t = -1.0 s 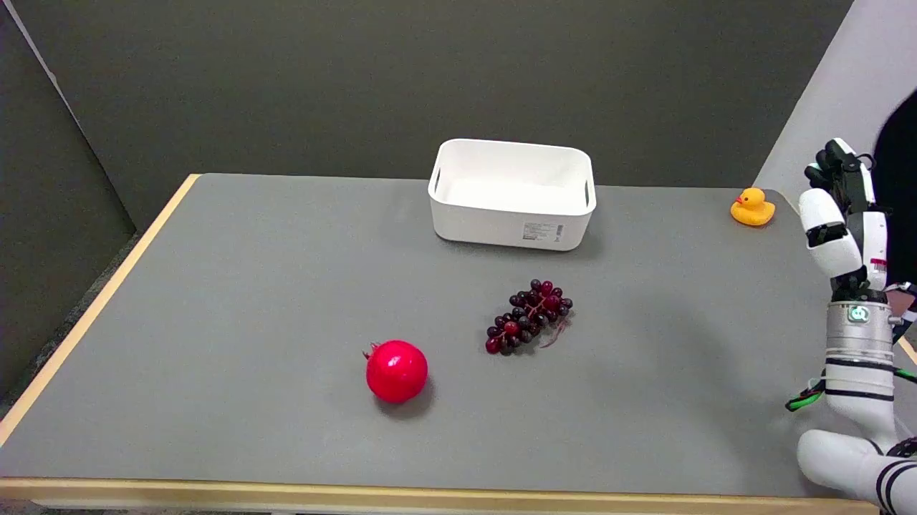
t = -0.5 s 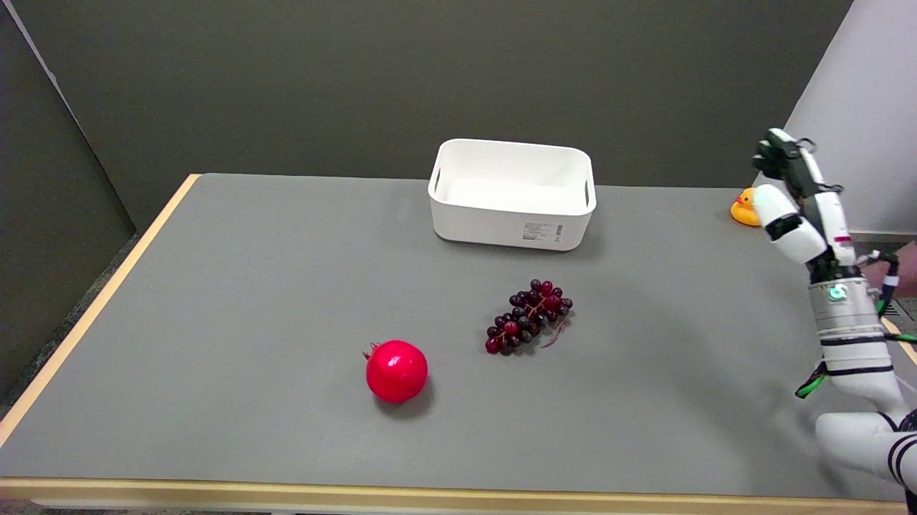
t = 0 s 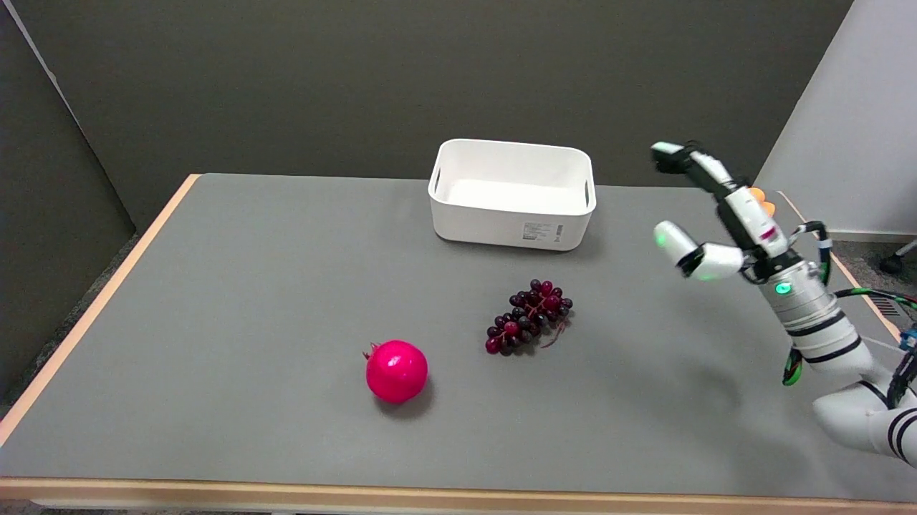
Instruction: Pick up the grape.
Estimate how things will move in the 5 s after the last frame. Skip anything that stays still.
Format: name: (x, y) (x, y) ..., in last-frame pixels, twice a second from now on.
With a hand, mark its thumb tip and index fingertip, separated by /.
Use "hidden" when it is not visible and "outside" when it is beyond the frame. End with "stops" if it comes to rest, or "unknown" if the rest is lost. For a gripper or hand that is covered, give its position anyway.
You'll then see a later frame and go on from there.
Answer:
dark purple grape bunch: (530, 316) (530, 316) (530, 316) (530, 316) (530, 316) (530, 315) (549, 308) (565, 288) (570, 226) (580, 262) (593, 273)
white five-fingered robot hand: (659, 227)/(653, 147) (593, 318)/(564, 245) (545, 366)/(502, 300) (513, 369)/(467, 315) (509, 356)/(470, 306) (513, 345)/(487, 315) (518, 325)/(506, 311) (539, 298)/(512, 288) (532, 219)/(502, 216) (484, 147)/(450, 142) (444, 139)/(436, 129)

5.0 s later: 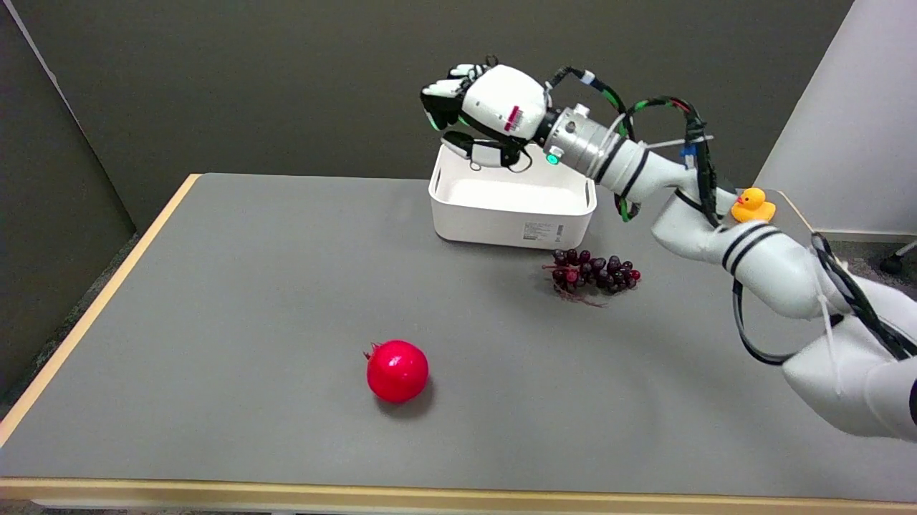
dark purple grape bunch: (593, 273) (593, 273) (593, 273) (593, 273) (593, 273) (593, 273) (592, 273) (584, 272) (577, 270) (575, 259) (572, 230)
white five-fingered robot hand: (444, 139)/(436, 129) (524, 190)/(519, 157) (608, 215)/(610, 177) (612, 234)/(615, 198) (604, 258)/(608, 225) (598, 275)/(603, 241) (589, 282)/(595, 238) (581, 283)/(585, 249) (572, 285)/(575, 252) (565, 272)/(569, 240) (555, 239)/(562, 213)

